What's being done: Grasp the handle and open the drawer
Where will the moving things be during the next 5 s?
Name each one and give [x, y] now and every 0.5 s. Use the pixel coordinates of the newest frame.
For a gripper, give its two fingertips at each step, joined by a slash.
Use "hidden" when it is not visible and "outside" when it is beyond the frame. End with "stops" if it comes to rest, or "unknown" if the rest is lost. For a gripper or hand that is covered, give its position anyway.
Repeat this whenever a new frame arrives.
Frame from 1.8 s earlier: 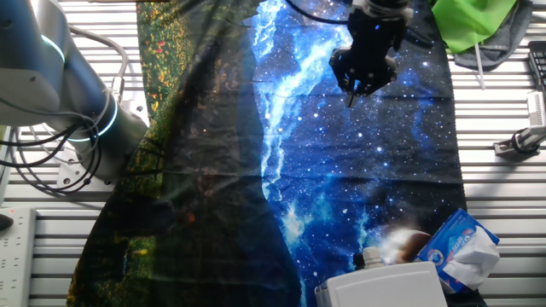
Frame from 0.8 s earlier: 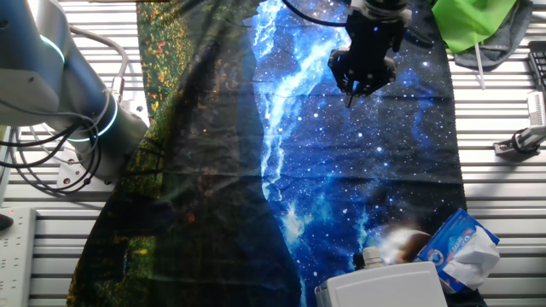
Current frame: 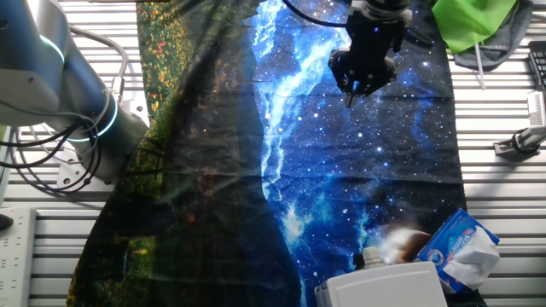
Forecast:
gripper: [349, 106]/[349, 106] [348, 106]/[348, 106] [350, 105]/[350, 105] [349, 105]/[349, 105] [348, 106]/[348, 106] [349, 117]/[349, 117] [346, 134]/[346, 134] [346, 152]/[346, 152] [350, 169]/[350, 169] [360, 184]/[360, 184] [362, 186]/[362, 186]

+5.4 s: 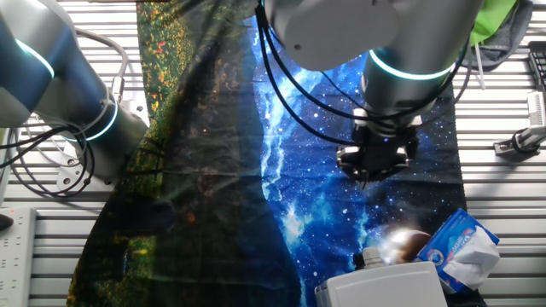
gripper: [362, 186]/[362, 186] [362, 186]/[362, 186] [362, 186]/[362, 186] [361, 186]/[361, 186] [362, 186]/[362, 186] [352, 191]/[362, 192] [344, 206]/[354, 206] [339, 226]/[359, 224] [340, 239]/[360, 236] [341, 249]/[361, 246] [341, 250]/[361, 246]

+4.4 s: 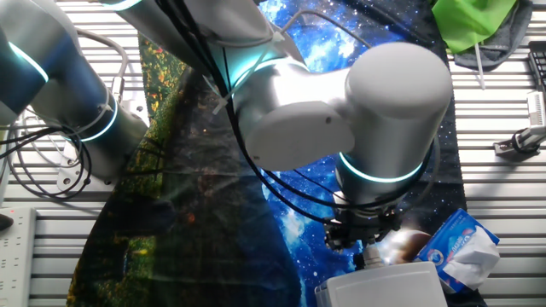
gripper: [341, 249]/[361, 245] [341, 249]/[361, 245] [341, 251]/[361, 247] [341, 254]/[361, 250] [342, 256]/[362, 252] [343, 258]/[363, 254] [343, 258]/[363, 254] [348, 257]/[358, 255] [348, 257]/[358, 255] [343, 259]/[363, 254] [343, 259]/[362, 255]

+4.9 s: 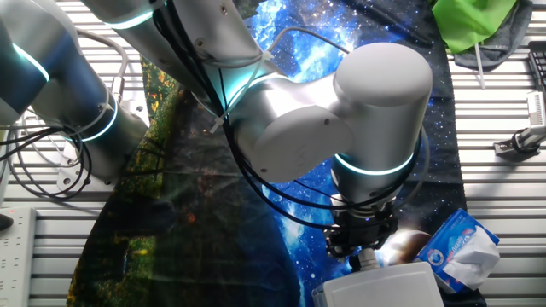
white plastic drawer with black handle: [363, 295] [363, 295] [363, 295] [363, 295] [363, 295] [363, 292] [362, 288] [361, 283] [361, 278] [360, 272] [359, 269]
gripper: [343, 259]/[363, 255] [347, 258]/[358, 256] [348, 258]/[358, 256] [348, 256]/[358, 254] [348, 255]/[358, 253] [348, 251]/[359, 249] [348, 244]/[358, 243] [347, 238]/[357, 237] [347, 230]/[357, 229] [346, 224]/[356, 223] [345, 219]/[355, 219]

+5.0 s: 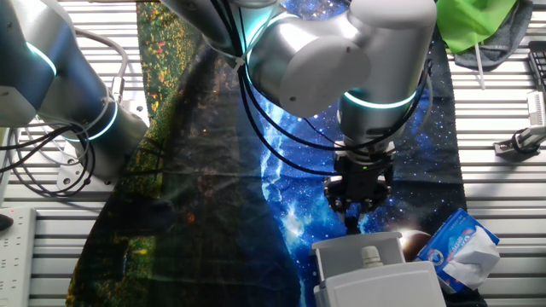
gripper: [345, 219]/[355, 219] [343, 215]/[353, 216] [342, 212]/[352, 212] [341, 207]/[351, 208] [342, 206]/[352, 207] [342, 206]/[352, 207] [342, 206]/[351, 207] [341, 206]/[352, 207] [338, 205]/[358, 206] [348, 201]/[357, 202] [355, 198]/[355, 198]

